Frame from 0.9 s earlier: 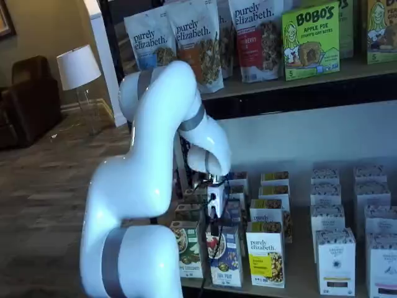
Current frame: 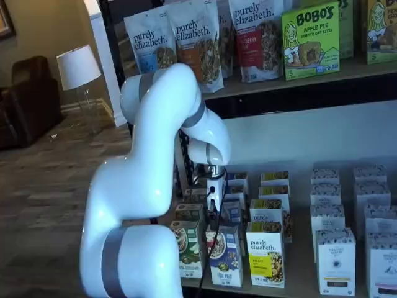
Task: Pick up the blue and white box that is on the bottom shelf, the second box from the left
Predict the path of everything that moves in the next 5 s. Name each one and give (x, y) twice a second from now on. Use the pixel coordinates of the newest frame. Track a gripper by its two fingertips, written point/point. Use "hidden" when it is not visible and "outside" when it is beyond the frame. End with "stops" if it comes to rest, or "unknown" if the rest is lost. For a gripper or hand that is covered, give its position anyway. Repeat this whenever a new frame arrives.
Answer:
gripper: (215, 228)/(220, 212) (219, 229)/(223, 214) (221, 232)/(226, 217) (223, 236)/(227, 220) (223, 239)/(228, 224) (223, 243)/(227, 228) (224, 246)/(228, 231) (225, 246)/(228, 234) stops

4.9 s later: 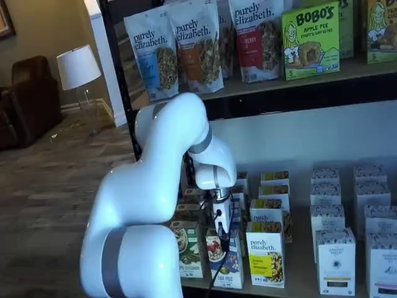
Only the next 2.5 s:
blue and white box: (225, 258) (226, 257) (226, 256) (222, 257) (219, 261) (212, 261)
gripper: (226, 247)/(228, 237) (225, 245)/(228, 235) (225, 243)/(227, 234) (220, 242)/(223, 234) (217, 245)/(219, 236) (211, 246)/(214, 237)

